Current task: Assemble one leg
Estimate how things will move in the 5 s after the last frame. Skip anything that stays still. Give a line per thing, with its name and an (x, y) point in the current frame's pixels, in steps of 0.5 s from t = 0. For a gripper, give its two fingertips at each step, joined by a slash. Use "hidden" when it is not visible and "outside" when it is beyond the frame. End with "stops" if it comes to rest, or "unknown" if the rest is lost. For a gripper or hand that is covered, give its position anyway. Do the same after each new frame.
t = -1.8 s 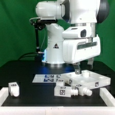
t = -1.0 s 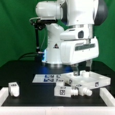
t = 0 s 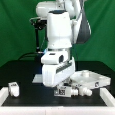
white table leg: (65, 92) (65, 92) (61, 88) (43, 78) (30, 76) (26, 79) (24, 81) stops
gripper: (58, 94)/(65, 88) (60, 93)/(64, 90) (58, 89)/(61, 86) (34, 77)/(38, 76) (27, 73)/(33, 72) (22, 76)/(27, 75) (19, 81)/(25, 80) (24, 75)/(37, 74) (47, 75)/(63, 74) (47, 76)/(63, 75) (50, 83)/(65, 82)

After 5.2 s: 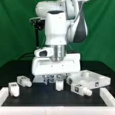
white table leg: (60, 84) (57, 85) (40, 78) (39, 78) (39, 80) stops
gripper: (49, 85)/(64, 83) (53, 84)/(60, 84) (37, 78)/(44, 77) (35, 78)/(42, 78) (35, 80)/(41, 79) (34, 80)/(41, 80) (41, 72)/(55, 71) (46, 70)/(61, 68) (61, 72)/(77, 70) (66, 74)/(81, 71) (76, 83)/(90, 80)

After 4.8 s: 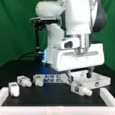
white table leg: (81, 90) (81, 90) (80, 89) (73, 87) (62, 83) (54, 81) (51, 82) (52, 82) (53, 82) (56, 82) (56, 82)
gripper: (72, 80)/(87, 77) (79, 89)/(93, 86) (77, 92)/(88, 89) (79, 91)/(85, 89) (58, 84)/(64, 83) (53, 82)/(59, 81) (46, 83)/(52, 82) (50, 83)/(56, 83) (50, 84)/(58, 83) (61, 76)/(75, 74) (64, 79)/(77, 76)

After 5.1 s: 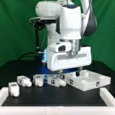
white square tabletop: (86, 80) (86, 80) (86, 80) (87, 79) (82, 66) (80, 61) (79, 64) (78, 65) (78, 82) (77, 83) (81, 91)
gripper: (64, 79)/(77, 76) (71, 84)/(83, 81) (73, 85)/(82, 82) (75, 83)/(76, 82) (62, 61)/(64, 61) (60, 61)/(61, 61) (55, 67)/(56, 67) (55, 69)/(57, 68) (52, 83)/(54, 83) (52, 85)/(54, 85) (56, 99)/(58, 99)

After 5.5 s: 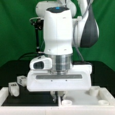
white table leg: hidden hidden (56, 82) (56, 82) (56, 82) (56, 82) (56, 82) (56, 82) (56, 82) (59, 81) (66, 80)
gripper: (58, 103)/(60, 102) (55, 103)/(63, 103) (51, 84)/(69, 83) (50, 82)/(68, 82) (53, 74)/(68, 73) (55, 75)/(69, 74) (54, 77)/(66, 75) (54, 81)/(66, 78) (56, 85)/(69, 83) (60, 85)/(65, 84) (62, 84)/(67, 83)

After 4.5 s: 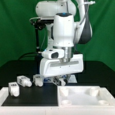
white table leg: (59, 81) (66, 80) (70, 79) (70, 80) (67, 80) (68, 81) (71, 82) (74, 81) (78, 81) (80, 82) (80, 83)
gripper: (60, 85)/(65, 84) (62, 84)/(67, 83) (73, 82)/(77, 82) (73, 83)/(76, 82) (73, 83)/(76, 82) (78, 82)/(77, 81) (82, 82)/(79, 81) (82, 82)/(78, 81) (87, 80)/(82, 80) (87, 80)/(82, 80) (91, 81)/(78, 80)

